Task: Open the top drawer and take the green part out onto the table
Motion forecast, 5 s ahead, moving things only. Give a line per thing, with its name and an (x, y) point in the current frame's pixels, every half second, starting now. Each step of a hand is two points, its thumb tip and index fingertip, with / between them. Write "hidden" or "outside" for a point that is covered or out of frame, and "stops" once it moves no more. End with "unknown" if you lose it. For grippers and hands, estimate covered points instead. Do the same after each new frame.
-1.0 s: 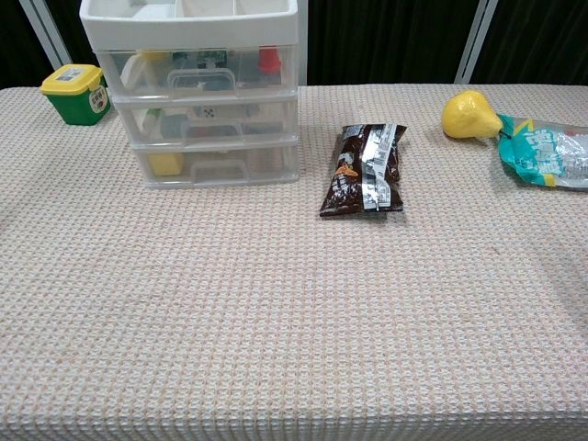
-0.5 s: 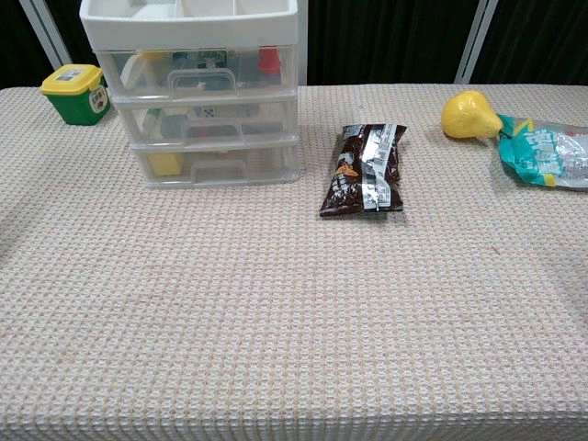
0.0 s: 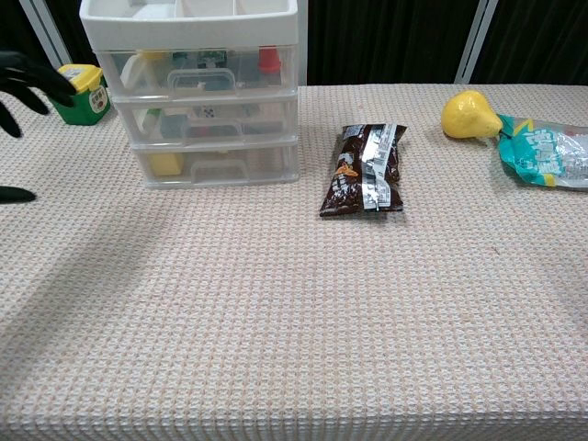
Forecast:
clear plastic drawer: (199, 73) (199, 73) (199, 73) (200, 73) (203, 74) (200, 77) (196, 82) (196, 83) (196, 83) (195, 86) (197, 106)
green toy tank: (211, 62) (211, 62) (211, 62) (212, 63) (215, 64) (214, 64) (211, 67) (210, 68) (210, 68) (209, 73) (209, 91)
yellow toy chick: (152, 51) (152, 51) (152, 51) (153, 52) (155, 52) (153, 53) (150, 55) (150, 56) (150, 56) (148, 60) (142, 71)
small red cup: (269, 59) (269, 59) (269, 59) (270, 59) (273, 60) (272, 63) (270, 68) (270, 69) (270, 69) (272, 74) (277, 99)
left robot hand: (34, 196)/(73, 93) (204, 145)/(230, 91) (236, 136)/(241, 89) (229, 123)/(229, 85) (231, 112)/(236, 85) (227, 113)/(234, 88) (219, 130)/(224, 97) (147, 124)/(159, 68) (135, 116)/(157, 59) (137, 116)/(159, 84) (132, 145)/(156, 119)

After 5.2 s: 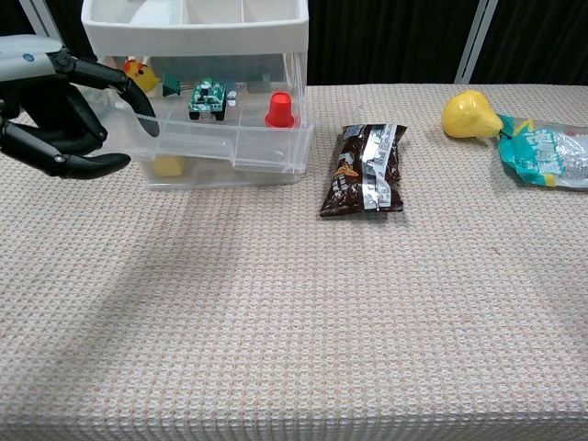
clear plastic drawer: (198, 115) (197, 107) (197, 107) (196, 107) (196, 106) (191, 103) stops
green toy tank: (209, 99) (210, 97) (210, 96) (210, 96) (210, 96) (205, 96) (185, 66) (218, 122) (279, 250) (239, 287) (226, 289)
yellow toy chick: (140, 76) (140, 83) (137, 86) (136, 86) (136, 86) (134, 84) stops
small red cup: (280, 110) (281, 97) (281, 96) (281, 95) (280, 95) (277, 94) (275, 97) stops
left robot hand: (129, 160)/(155, 133) (85, 155)/(129, 84) (112, 80)/(160, 19) (144, 84)/(193, 34) (173, 112)/(221, 71) (182, 107)/(219, 83) (162, 73)/(196, 51) (192, 128)/(232, 105) (254, 243)/(300, 228) (248, 223)/(336, 154) outside

